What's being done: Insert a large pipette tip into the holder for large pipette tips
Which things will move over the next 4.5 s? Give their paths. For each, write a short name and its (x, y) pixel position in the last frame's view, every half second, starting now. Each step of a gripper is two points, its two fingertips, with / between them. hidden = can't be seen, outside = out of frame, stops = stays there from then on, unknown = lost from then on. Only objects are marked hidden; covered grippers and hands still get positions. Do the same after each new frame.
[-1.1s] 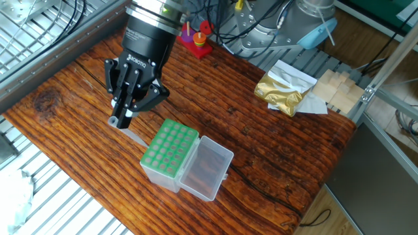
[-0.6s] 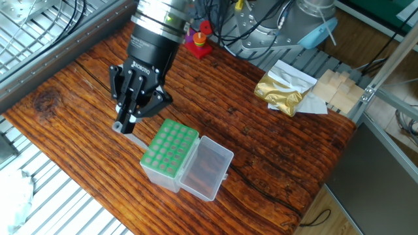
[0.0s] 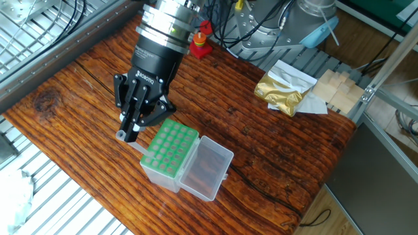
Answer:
large translucent pipette tip: (135, 145) (137, 149) (137, 151) (138, 155) (140, 157) (155, 164) stops
gripper: (119, 134)/(118, 134) (120, 139)/(120, 139) (121, 141)/(120, 141) (121, 145)/(121, 145) (123, 149)/(123, 149) (143, 152)/(127, 141) (161, 150)/(139, 137) (160, 137)/(141, 127) (133, 119)/(114, 109) (124, 106)/(107, 98)

